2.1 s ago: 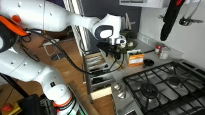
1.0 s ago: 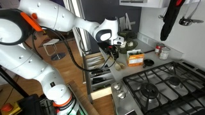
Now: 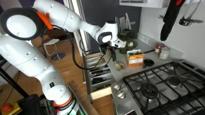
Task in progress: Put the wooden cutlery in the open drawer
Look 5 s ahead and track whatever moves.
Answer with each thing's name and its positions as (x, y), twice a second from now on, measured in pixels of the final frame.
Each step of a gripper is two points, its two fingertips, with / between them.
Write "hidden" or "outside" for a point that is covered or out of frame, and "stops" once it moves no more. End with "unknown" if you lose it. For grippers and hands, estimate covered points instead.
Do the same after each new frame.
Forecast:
light wooden spoon: (116, 63) (116, 63) (116, 63) (116, 63) (116, 63) (117, 62) (119, 62) (119, 61) (118, 60) (110, 59) (101, 58)
gripper: (114, 61)/(112, 55) (113, 61)/(113, 55) (113, 61)/(114, 56) (112, 62)/(116, 57) (114, 61)/(118, 57) (115, 61)/(119, 57) (118, 61)/(119, 60) (119, 62)/(119, 61) (118, 59)/(119, 59) (112, 60)/(113, 60) (101, 60)/(102, 59)

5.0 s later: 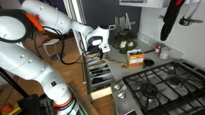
light wooden spoon: (101, 58) (95, 60) (89, 62) (85, 63) (87, 62) (92, 62) (96, 64) stops
gripper: (101, 60)/(102, 59) (94, 59)/(94, 59) (90, 61)/(90, 61) (85, 64)/(85, 64) (87, 63)/(87, 62) (92, 63)/(92, 62) (97, 64)/(97, 64) (100, 64)/(100, 64) (101, 65)/(100, 64) (101, 65)/(99, 61) (101, 62)/(101, 57)

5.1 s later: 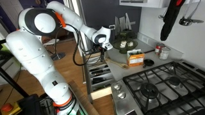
slotted wooden spoon: (118, 64) (118, 64) (118, 64) (118, 64) (118, 64) (115, 64) (103, 64) (94, 64) (92, 64) (92, 64) (95, 64)
gripper: (102, 62)/(102, 57) (105, 61)/(107, 56) (109, 63)/(111, 58) (112, 64)/(113, 61) (113, 64)/(114, 63) (110, 64)/(111, 63) (99, 65)/(99, 64) (90, 64)/(90, 63) (90, 64)/(89, 63) (90, 64)/(89, 63) (93, 64)/(93, 63)

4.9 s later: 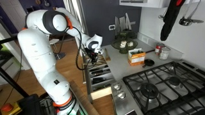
brown wooden spatula: (107, 56) (107, 56) (107, 56) (107, 56) (107, 56) (107, 56) (107, 56) (107, 56) (108, 56) (107, 56) (104, 58)
gripper: (93, 64)/(92, 63) (97, 64)/(97, 63) (99, 65)/(98, 63) (100, 62)/(98, 57) (97, 55)/(97, 51) (99, 53)/(102, 49) (102, 55)/(106, 51) (105, 56)/(107, 52) (106, 56)/(108, 53) (106, 55)/(107, 54) (103, 59)/(104, 58)

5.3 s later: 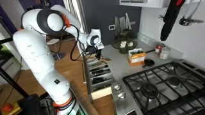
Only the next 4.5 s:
brown wooden spatula: (102, 59) (99, 62) (95, 64) (95, 64) (98, 63) stops
gripper: (99, 60)/(100, 59) (94, 62)/(94, 61) (91, 66)/(91, 65) (93, 65)/(92, 64) (96, 64)/(95, 63) (99, 64)/(98, 63) (100, 63)/(100, 62) (101, 63)/(99, 59) (97, 59)/(95, 55) (94, 55)/(91, 50)

